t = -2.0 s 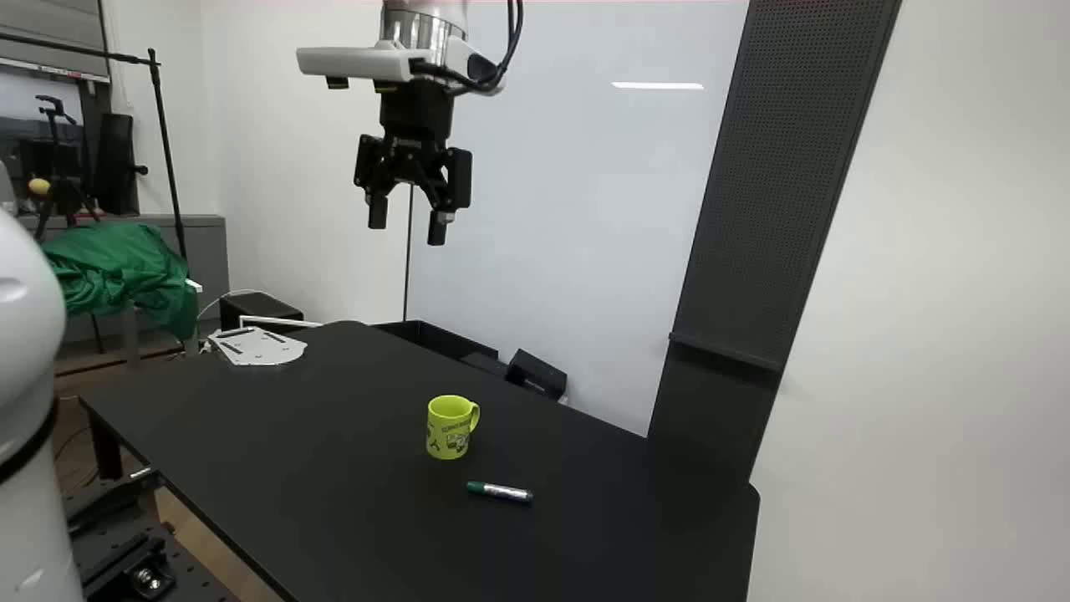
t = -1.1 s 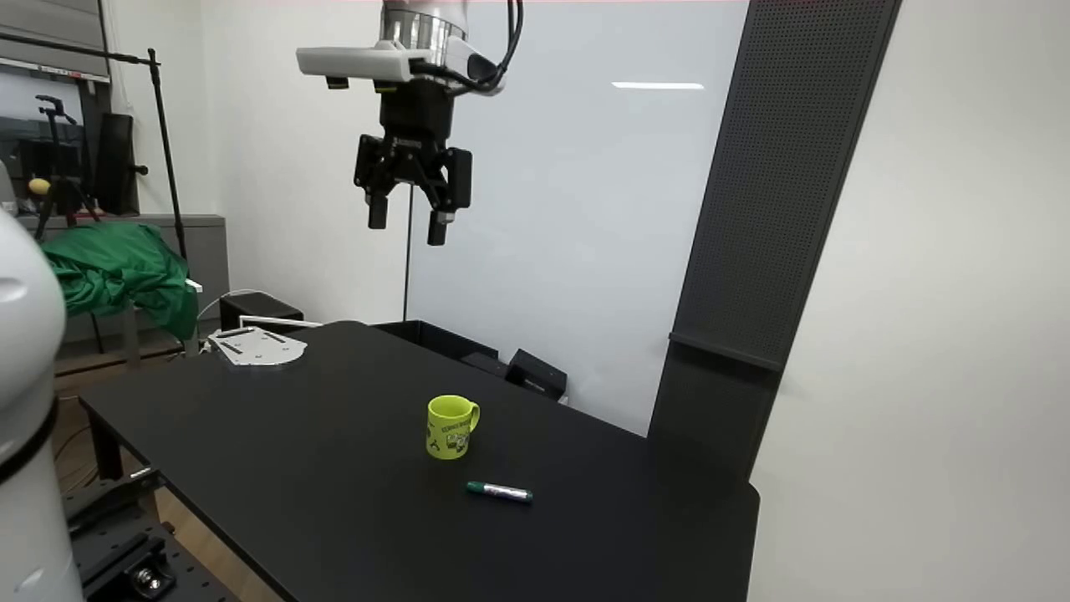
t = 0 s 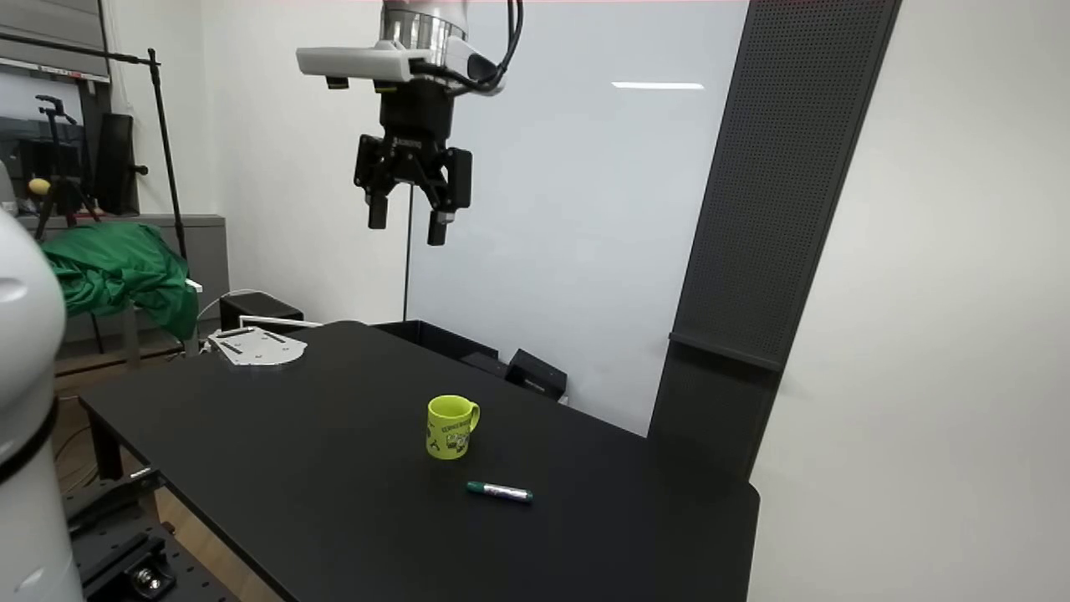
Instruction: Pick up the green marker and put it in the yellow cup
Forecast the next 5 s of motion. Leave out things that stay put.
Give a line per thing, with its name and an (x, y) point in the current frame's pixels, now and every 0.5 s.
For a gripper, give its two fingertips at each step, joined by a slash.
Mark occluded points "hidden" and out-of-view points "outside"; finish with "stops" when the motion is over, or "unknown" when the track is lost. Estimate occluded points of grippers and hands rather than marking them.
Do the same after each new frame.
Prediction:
gripper: (435, 243)/(381, 229) (465, 258)/(409, 245) (475, 302)/(422, 289) (474, 314)/(425, 302) (532, 321)/(491, 304) (555, 334)/(528, 312) (543, 346)/(536, 322) (533, 352)/(542, 329) (530, 360)/(542, 339) (527, 377)/(537, 355) (536, 412)/(539, 387)

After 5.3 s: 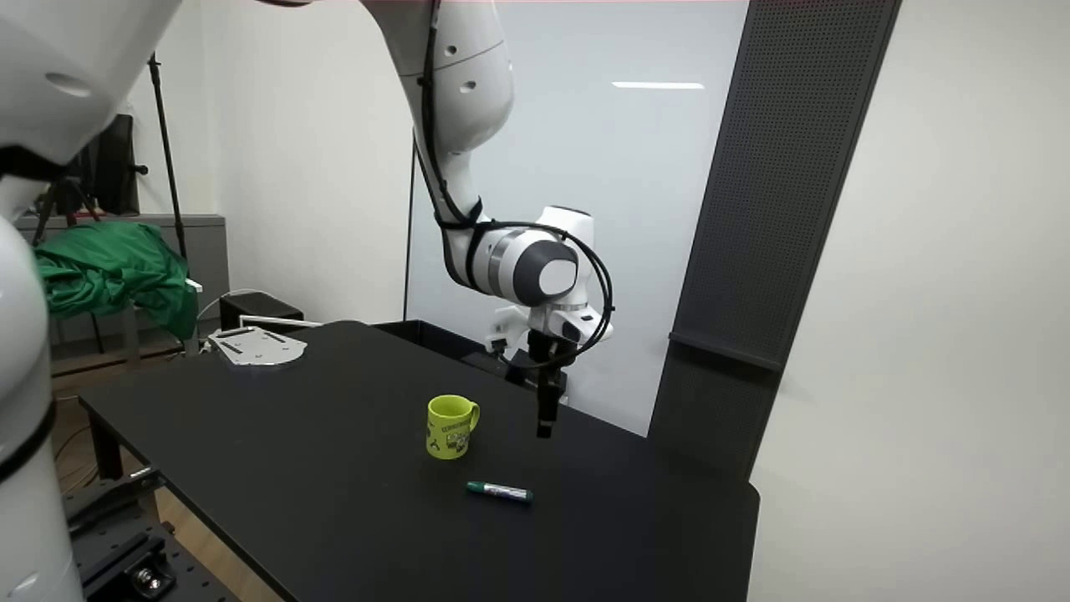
gripper: (545, 434)/(545, 407) (549, 448)/(545, 419) (549, 448)/(544, 419) (549, 448)/(544, 419) (542, 452)/(544, 423) (523, 458)/(530, 430) (511, 466)/(521, 437) (506, 480)/(517, 450) (503, 494)/(512, 462) (503, 507)/(510, 475) (509, 510)/(513, 488)

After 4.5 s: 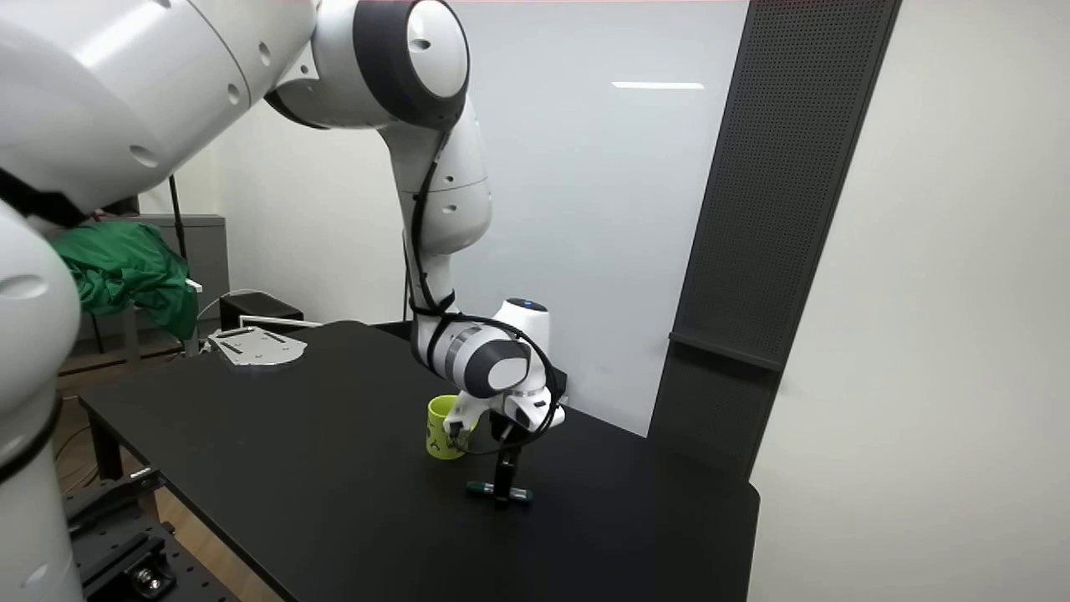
green marker: (500, 492) (500, 492) (508, 478) (516, 463) (530, 412) (522, 387) (498, 382) (476, 377) (460, 375) (457, 379) (456, 386)
gripper: (503, 506)/(510, 474) (508, 511)/(513, 488) (528, 499)/(529, 491) (541, 470)/(541, 462) (558, 406)/(555, 399) (546, 376)/(542, 370) (522, 368)/(517, 363) (500, 363)/(495, 358) (482, 362)/(477, 356) (476, 364)/(471, 358) (479, 373)/(474, 368)

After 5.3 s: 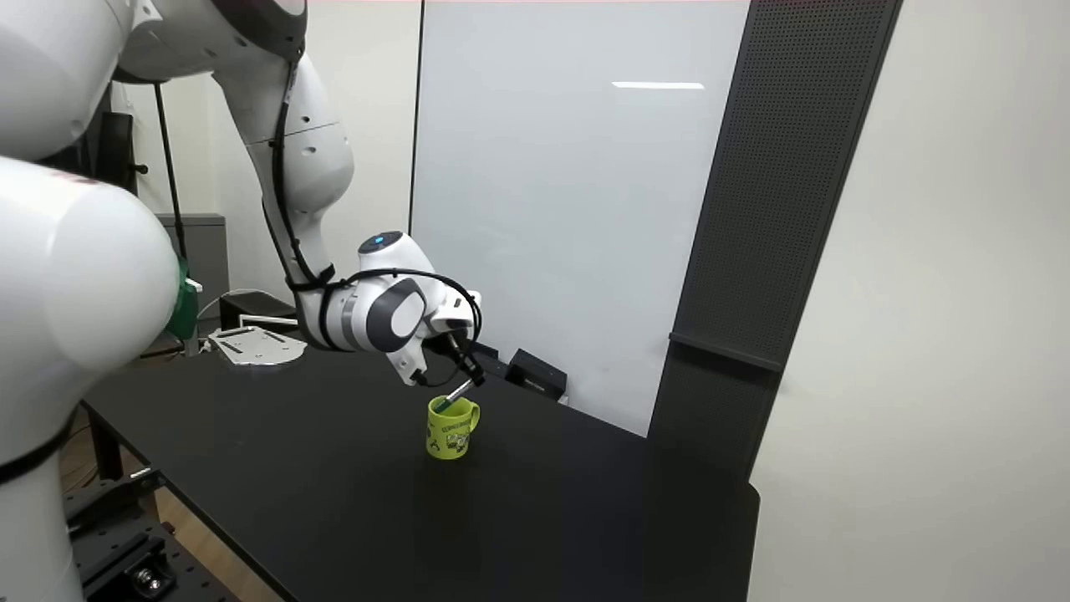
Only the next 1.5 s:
green marker: (458, 393) (458, 402) (456, 411) (450, 419)
gripper: (479, 380)/(475, 375) (479, 390)/(474, 384) (482, 404)/(473, 393) (496, 396)/(479, 373)

